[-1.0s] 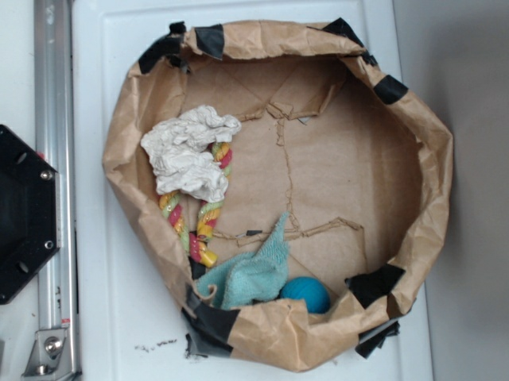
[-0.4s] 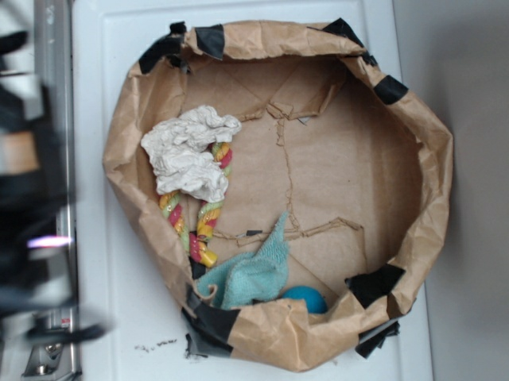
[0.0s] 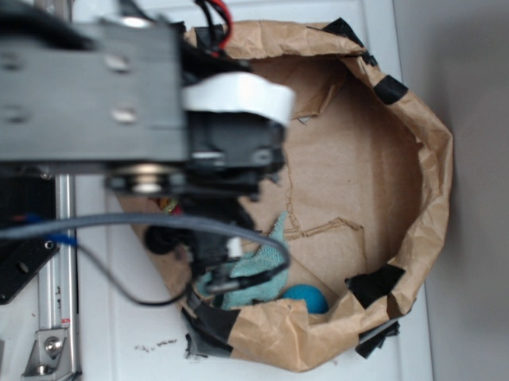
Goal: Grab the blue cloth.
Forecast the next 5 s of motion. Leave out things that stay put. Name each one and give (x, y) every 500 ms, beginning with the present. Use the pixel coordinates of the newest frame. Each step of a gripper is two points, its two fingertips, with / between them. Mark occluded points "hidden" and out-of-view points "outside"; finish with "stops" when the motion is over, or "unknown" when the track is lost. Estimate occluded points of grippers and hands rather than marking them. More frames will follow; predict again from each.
black robot gripper: (191, 168)/(251, 157) (255, 223)/(315, 207) (237, 258)/(292, 242) (237, 250)/(262, 244) (191, 220)/(217, 219) (200, 169)/(258, 169) (215, 200)/(279, 206) (228, 244)/(291, 256) (227, 254)/(285, 265) (246, 257)/(266, 261) (237, 254)/(256, 259)

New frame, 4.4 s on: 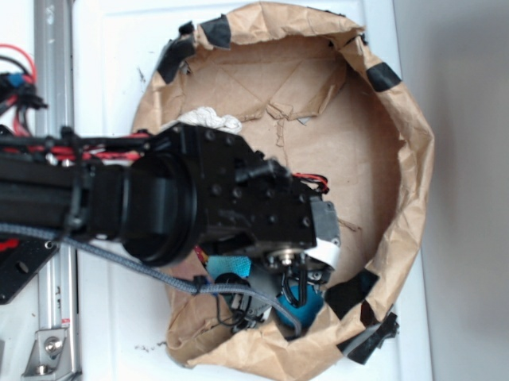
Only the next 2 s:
light blue cloth: (245, 268) (242, 269) (238, 271) (236, 254) (241, 166)
black robot gripper: (248, 257)/(268, 262) (239, 255)/(258, 260) (229, 252)/(249, 257) (223, 233)/(243, 238) (231, 148)/(252, 150)

